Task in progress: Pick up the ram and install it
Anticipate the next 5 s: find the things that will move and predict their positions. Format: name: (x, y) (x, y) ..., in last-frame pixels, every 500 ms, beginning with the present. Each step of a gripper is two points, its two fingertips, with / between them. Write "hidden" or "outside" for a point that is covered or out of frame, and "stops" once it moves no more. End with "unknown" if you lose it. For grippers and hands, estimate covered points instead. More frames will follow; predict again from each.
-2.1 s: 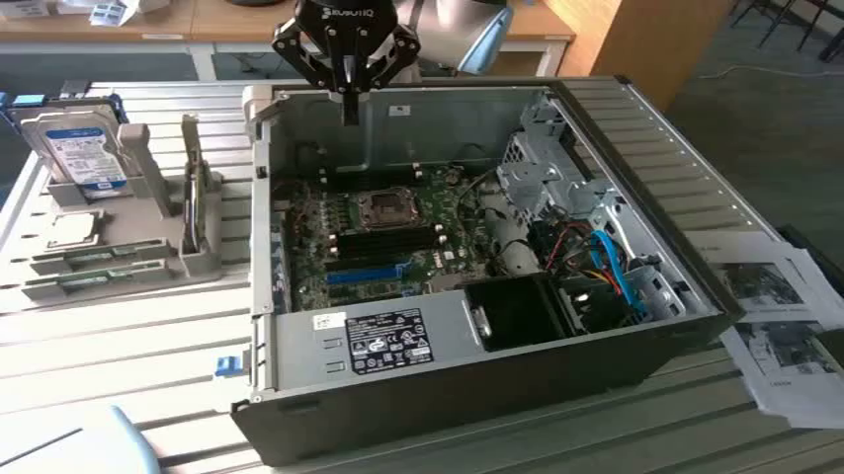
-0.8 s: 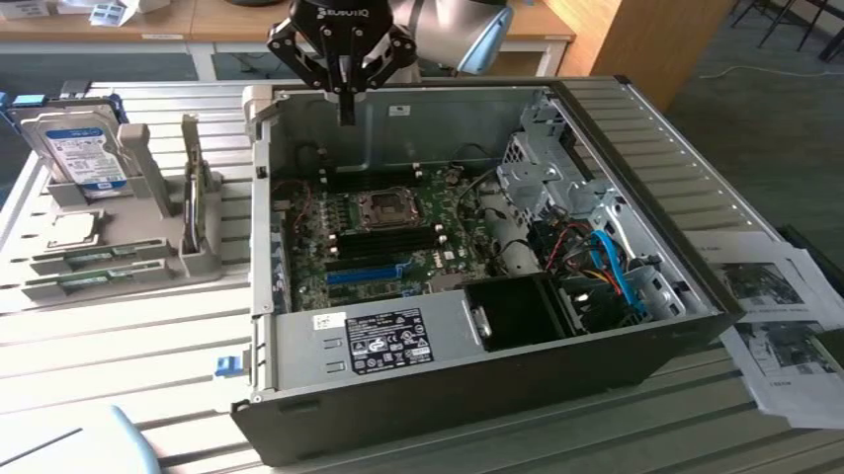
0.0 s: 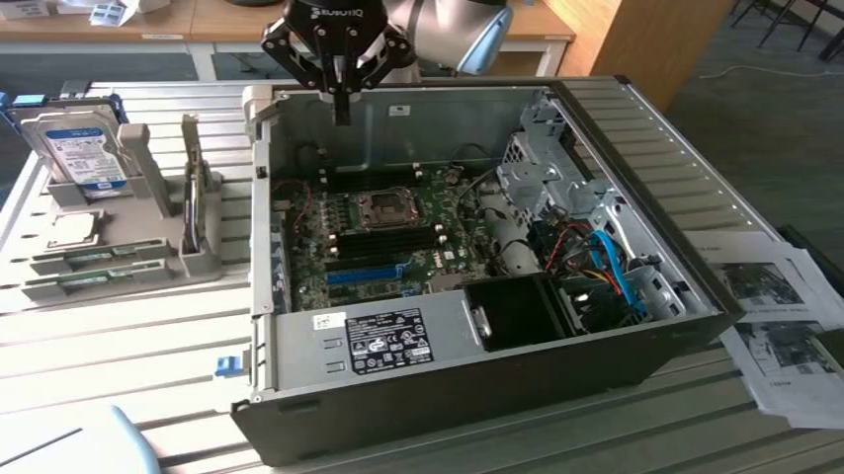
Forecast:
black Robotiq gripper: (339, 124)/(347, 124) (334, 124)/(342, 124) (330, 125)/(338, 125) (325, 125)/(333, 125) (320, 125)/(328, 125) (314, 125)/(322, 125) (309, 125)/(317, 125) (303, 126)/(311, 126) (297, 126)/(305, 126) (290, 126)/(298, 126) (284, 126)/(291, 126)

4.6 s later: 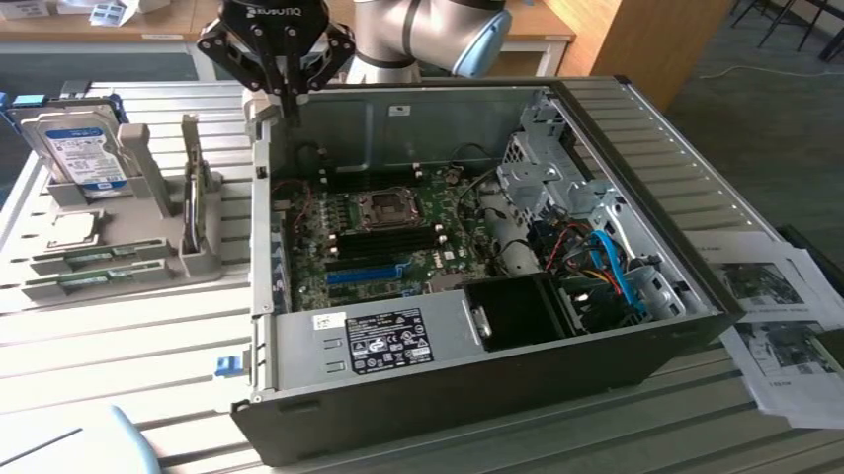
black Robotiq gripper: (289, 126)/(297, 126) (282, 126)/(290, 126) (275, 127)/(283, 127) (268, 127)/(276, 127) (260, 128)/(268, 127) (253, 129)/(260, 128) (244, 129)/(252, 128) (233, 129)/(243, 129) (222, 130)/(231, 130) (211, 131)/(220, 130) (199, 132)/(208, 130)

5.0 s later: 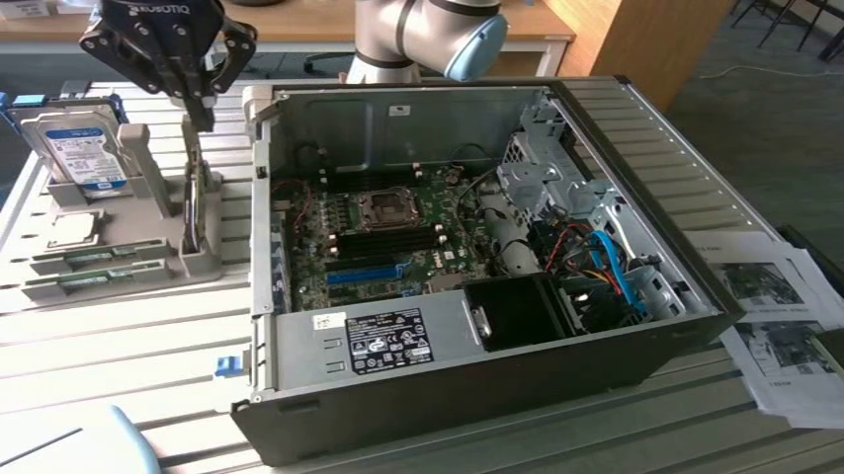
black Robotiq gripper: (199, 132)/(208, 130) (186, 132)/(196, 131) (174, 133)/(183, 131) (161, 133)/(170, 132) (148, 134)/(158, 132) (136, 134)/(145, 133) (124, 135)/(133, 134) (111, 135)/(121, 134) (99, 135)/(109, 135) (87, 136)/(96, 136) (75, 137)/(85, 136)

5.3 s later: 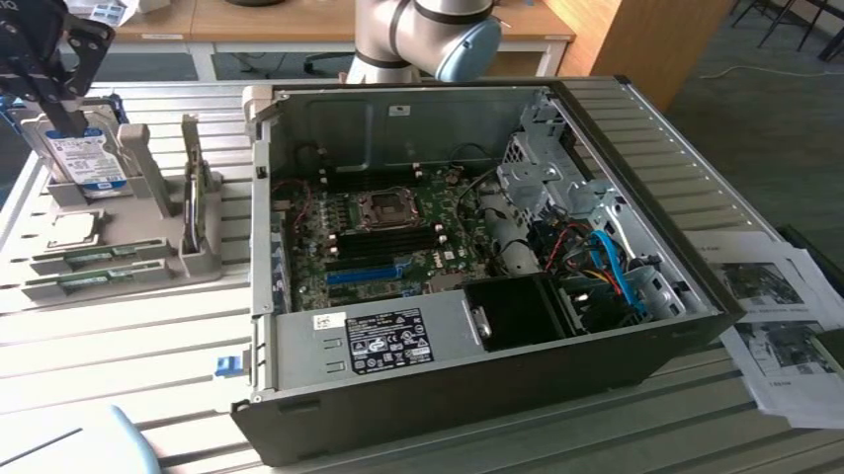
black Robotiq gripper: (69, 137)/(78, 137) (57, 138)/(66, 137) (46, 138)/(55, 137) (34, 138)/(43, 138) (23, 139)/(33, 138) (13, 139)/(23, 138) (10, 139)/(19, 137) (11, 137)/(20, 136) (12, 135)/(22, 134) stops

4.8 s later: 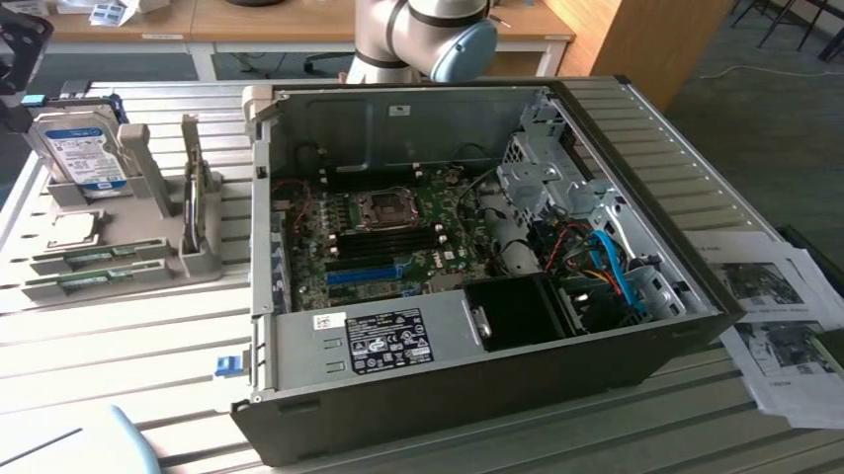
black Robotiq gripper: (15, 133)/(24, 132) (19, 128)/(28, 126) (23, 122)/(33, 121) stops

